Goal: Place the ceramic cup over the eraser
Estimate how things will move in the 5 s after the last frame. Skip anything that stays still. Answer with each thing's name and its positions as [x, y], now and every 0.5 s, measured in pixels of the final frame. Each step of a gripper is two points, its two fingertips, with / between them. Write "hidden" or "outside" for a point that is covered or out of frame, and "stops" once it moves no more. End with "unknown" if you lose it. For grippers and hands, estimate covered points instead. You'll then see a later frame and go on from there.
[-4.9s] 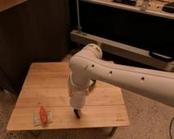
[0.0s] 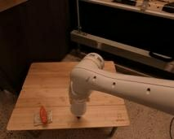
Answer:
robot's right gripper: [77, 102]/[74, 103] [75, 101]/[72, 102] [74, 99]/[71, 100] [76, 99]/[73, 99] [76, 99]/[73, 100] [77, 99]/[72, 100] [76, 100]/[74, 100] [76, 100]/[74, 101] stops

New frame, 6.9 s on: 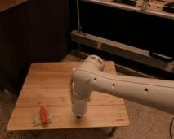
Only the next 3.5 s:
white ceramic cup: [80, 108] [80, 108] [78, 107] [78, 106] [79, 106] [79, 106] [77, 107] [75, 107]
robot's right gripper: [77, 102]/[75, 102] [77, 102]/[75, 102] [76, 101]/[74, 102] [75, 100]/[73, 101] [76, 100]/[74, 100] [80, 100]/[69, 102] stops

